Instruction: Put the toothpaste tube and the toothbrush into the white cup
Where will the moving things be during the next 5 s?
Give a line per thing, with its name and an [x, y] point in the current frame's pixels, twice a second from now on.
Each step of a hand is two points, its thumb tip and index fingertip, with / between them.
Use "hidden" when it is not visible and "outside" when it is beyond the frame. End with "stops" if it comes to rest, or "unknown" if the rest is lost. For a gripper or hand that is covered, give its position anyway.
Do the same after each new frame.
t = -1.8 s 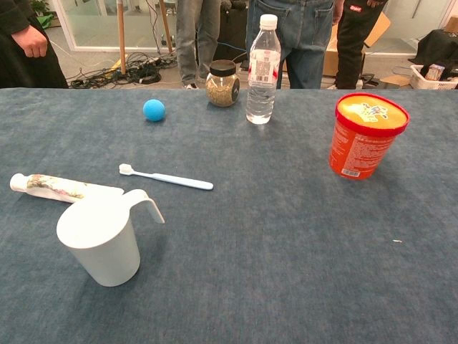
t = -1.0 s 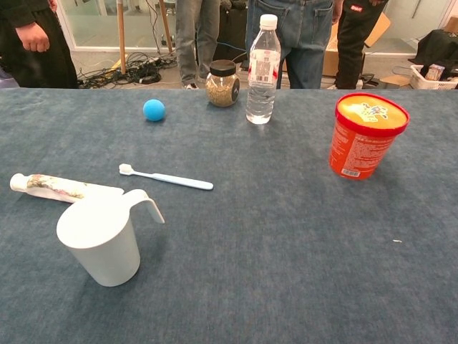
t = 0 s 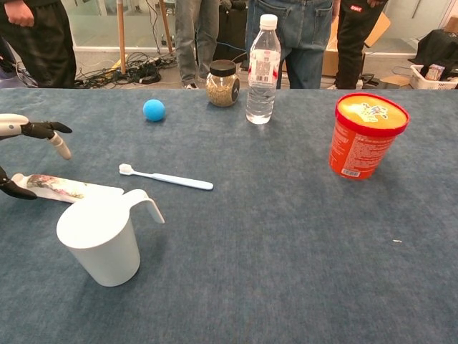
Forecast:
floral toothpaste tube: [66, 189] [66, 189] [66, 189] [63, 186] [49, 172] [15, 145] [10, 116] [21, 112] [52, 121] [69, 135] [73, 155]
five-fingered robot hand: [36, 196]/[69, 158] [41, 195]/[64, 168] [46, 193]/[57, 177] [45, 189]/[44, 175] [32, 170]/[29, 156] [7, 130]/[8, 111] outside [0, 66]/[2, 42] [33, 93]/[42, 66] [62, 123]/[73, 97] [70, 145]/[79, 121]

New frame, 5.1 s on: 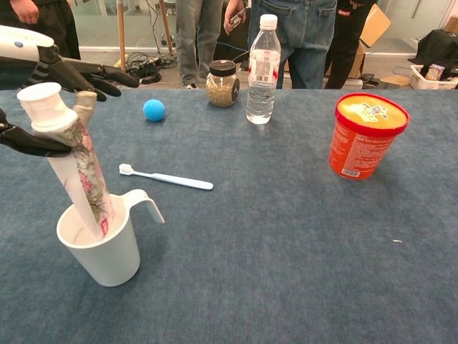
floral toothpaste tube: [74, 161] [85, 186] [88, 199] [92, 212] [98, 214] stops
five-fingered robot hand: [70, 150]/[80, 126] [87, 177]/[93, 153] [88, 193]/[94, 170] [87, 211]/[99, 190] [84, 213]/[119, 193] [65, 201]/[120, 163] [44, 151]/[94, 118] [90, 120]/[120, 103] [134, 150]/[156, 125] [162, 171]/[174, 146] [171, 180]/[176, 159]

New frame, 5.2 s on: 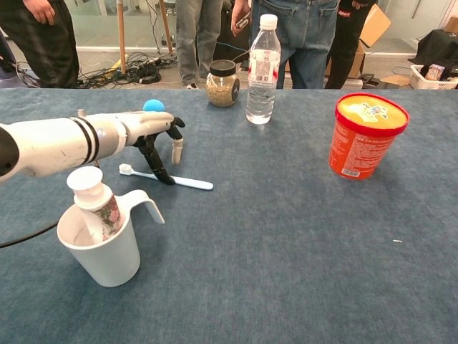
light blue toothbrush: [167, 178] [167, 178] [167, 178] [167, 178] [163, 178] [154, 166] [141, 144] [137, 96] [138, 73] [144, 78] [146, 92]
five-fingered robot hand: [174, 183]/[176, 163] [176, 186]/[178, 171] [176, 186]/[177, 174] [177, 186]/[176, 176] [177, 183]/[173, 175] [169, 168]/[165, 160] [156, 145]/[152, 138] [152, 92]/[150, 84] [153, 58]/[155, 58] [155, 59]/[158, 64] [153, 82]/[157, 84]

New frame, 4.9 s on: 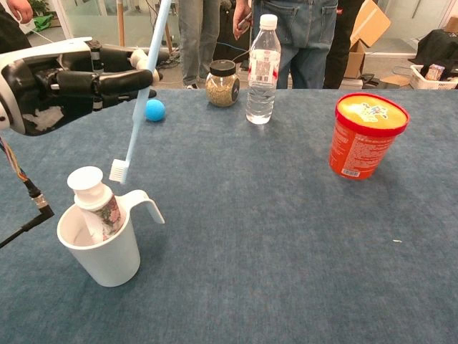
light blue toothbrush: [145, 87] [151, 111] [152, 125] [147, 135] [140, 127] [132, 135] [125, 146] [113, 157] [116, 176] [123, 206] [124, 205]
five-fingered robot hand: [152, 77]/[156, 80] [158, 100]/[163, 101] [158, 114]/[162, 117] [153, 124]/[156, 127] [146, 116]/[150, 119] [139, 122]/[144, 124] [131, 135]/[136, 136] [119, 149]/[125, 148] [115, 162]/[128, 156] [104, 164]/[129, 147] [77, 140]/[108, 121]

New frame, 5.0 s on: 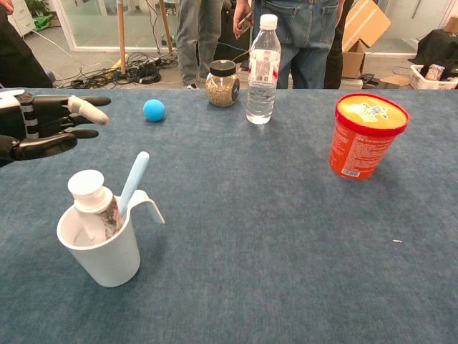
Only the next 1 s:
five-fingered robot hand: [77, 140]/[108, 121] [16, 157]/[47, 128] outside

